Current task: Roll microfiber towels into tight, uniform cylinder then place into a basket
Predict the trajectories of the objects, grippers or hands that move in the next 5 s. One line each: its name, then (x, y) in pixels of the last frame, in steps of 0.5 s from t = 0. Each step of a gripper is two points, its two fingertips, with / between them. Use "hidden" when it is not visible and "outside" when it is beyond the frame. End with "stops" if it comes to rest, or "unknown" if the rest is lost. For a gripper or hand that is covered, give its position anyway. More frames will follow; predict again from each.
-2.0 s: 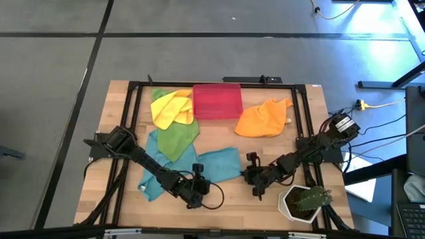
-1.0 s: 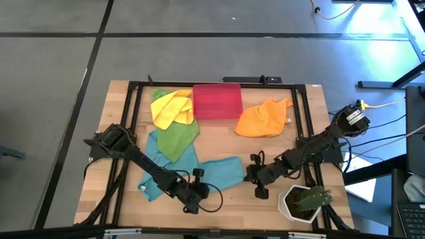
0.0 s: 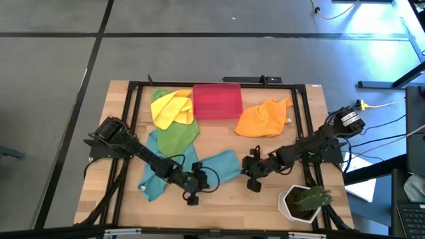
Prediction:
blue microfiber towel: (218, 169) (217, 178) (212, 178) (211, 177) (208, 178) (205, 179) (203, 180) (203, 179) (205, 171) (211, 164) (214, 161)
robot's left gripper: (208, 190)/(208, 190) (204, 196)/(204, 196) (199, 191)/(199, 191) (198, 192)/(198, 192) (194, 192)/(194, 192) (194, 191)/(194, 191) (196, 188)/(196, 188) (196, 180)/(196, 186) (196, 176)/(196, 184) (205, 181)/(205, 188) (208, 172)/(207, 179)
robot's right gripper: (242, 174)/(242, 174) (241, 186)/(241, 186) (236, 174)/(236, 174) (232, 170)/(232, 169) (229, 170)/(229, 162) (223, 184)/(222, 180) (218, 173)/(218, 173) (219, 174)/(219, 173) (224, 165)/(224, 165) (231, 160)/(231, 159) (231, 160)/(232, 160)

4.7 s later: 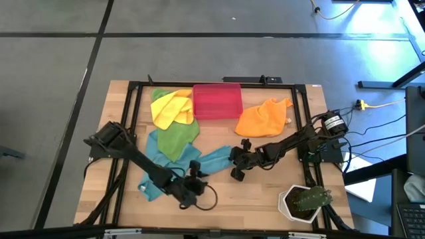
blue microfiber towel: (214, 161) (214, 161) (214, 161) (215, 160) (216, 159) (218, 160) (220, 162) (219, 162) (219, 162) (220, 168) (221, 172)
robot's left gripper: (209, 176)/(208, 182) (207, 171)/(205, 177) (204, 169)/(203, 175) (205, 164)/(204, 169) (204, 169)/(204, 169) (204, 170)/(204, 170) (206, 172)/(206, 172) (206, 171)/(206, 171) (206, 171)/(206, 171) (206, 175)/(206, 175) (207, 184)/(207, 184)
robot's right gripper: (231, 160)/(231, 160) (231, 160)/(232, 160) (232, 160)/(232, 160) (231, 160)/(232, 159) (233, 158)/(233, 158) (237, 158)/(238, 156) (238, 171)/(237, 161) (237, 169)/(237, 161) (237, 166)/(237, 163) (239, 168)/(238, 168) (239, 177)/(239, 176)

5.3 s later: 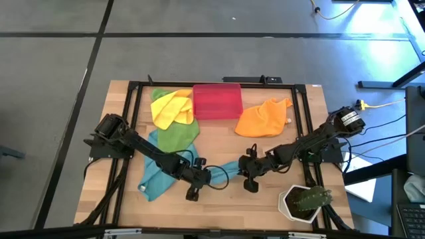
blue microfiber towel: (221, 173) (219, 171) (220, 181) (214, 172) (213, 170) (214, 174) (215, 177) (213, 177) (212, 174) (211, 172) (211, 170)
robot's left gripper: (206, 185)/(206, 185) (204, 187)/(204, 187) (203, 192)/(203, 192) (198, 182)/(198, 182) (198, 183)/(198, 183) (200, 187)/(200, 187) (204, 187)/(204, 187) (200, 179)/(200, 179) (202, 180)/(202, 180) stops
robot's right gripper: (238, 174)/(238, 173) (236, 171)/(236, 170) (237, 180)/(237, 180) (231, 169)/(231, 168) (230, 171)/(230, 170) (229, 180)/(227, 174) (227, 191)/(225, 185) (224, 188)/(223, 182) (218, 187)/(217, 183) (211, 175)/(211, 172) (212, 168)/(212, 166)

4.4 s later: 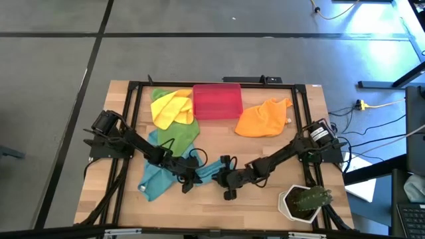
blue microfiber towel: (211, 173) (211, 171) (211, 169) (212, 165) (213, 165) (213, 165) (214, 164) (215, 162) (217, 161) (220, 158) (222, 154)
robot's left gripper: (202, 183)/(202, 183) (202, 181)/(202, 183) (205, 171)/(205, 176) (208, 169)/(207, 175) (212, 169)/(212, 175) (211, 167)/(211, 174) (211, 162)/(210, 172) (209, 159)/(209, 169) (209, 160)/(209, 163) (213, 162)/(213, 162) (218, 154)/(218, 154)
robot's right gripper: (212, 178)/(212, 175) (211, 168)/(211, 166) (213, 167)/(213, 165) (213, 163)/(214, 161) (214, 163)/(214, 160) (214, 163)/(214, 161) (214, 163)/(214, 161) (214, 163)/(215, 161) (215, 162)/(215, 160) (228, 154)/(229, 151) (252, 140)/(254, 136)

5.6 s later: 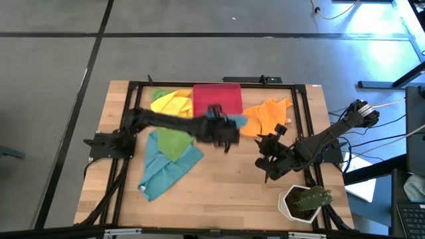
blue microfiber towel: (226, 121) (230, 94) (220, 102) (220, 108) (219, 114) (219, 118) (218, 112) (217, 108) stops
pink plastic basket: (218, 102) (218, 102) (218, 102) (218, 105) (218, 108) (218, 111) (218, 105) (218, 101) stops
robot's left gripper: (222, 117)/(222, 117) (223, 94)/(223, 94) (215, 101)/(215, 101) (216, 118)/(216, 118) (215, 120)/(216, 126) (219, 121)/(219, 128) (209, 129)/(210, 137) (210, 118)/(212, 125) (215, 133)/(216, 141) (207, 137)/(208, 145) (208, 128)/(210, 137)
robot's right gripper: (256, 140)/(258, 135) (258, 139)/(260, 135) (257, 138)/(260, 134) (255, 139)/(258, 135) (255, 138)/(258, 134) (255, 137)/(257, 133) (253, 139)/(255, 135) (252, 138)/(254, 133) (251, 146)/(252, 142) (240, 147)/(241, 143) (234, 140)/(235, 136)

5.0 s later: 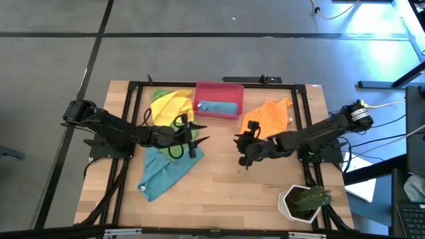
yellow microfiber towel: (173, 109) (173, 109) (173, 109) (173, 109) (173, 109) (174, 108) (176, 109) (181, 117) (186, 124) stops
robot's left gripper: (208, 128)/(210, 137) (194, 121)/(200, 129) (169, 127)/(175, 133) (162, 126)/(168, 131) (160, 126)/(166, 130) (165, 128)/(165, 128) (179, 124)/(179, 124) (188, 137)/(188, 137) (192, 135)/(192, 135) stops
robot's right gripper: (234, 140)/(235, 136) (234, 152)/(234, 148) (231, 158)/(232, 153) (231, 157)/(231, 152) (231, 156)/(231, 152) (230, 153)/(230, 149) (230, 152)/(230, 148) (230, 147)/(231, 142) (215, 152)/(217, 144) (199, 148)/(202, 138) (199, 143)/(201, 134)

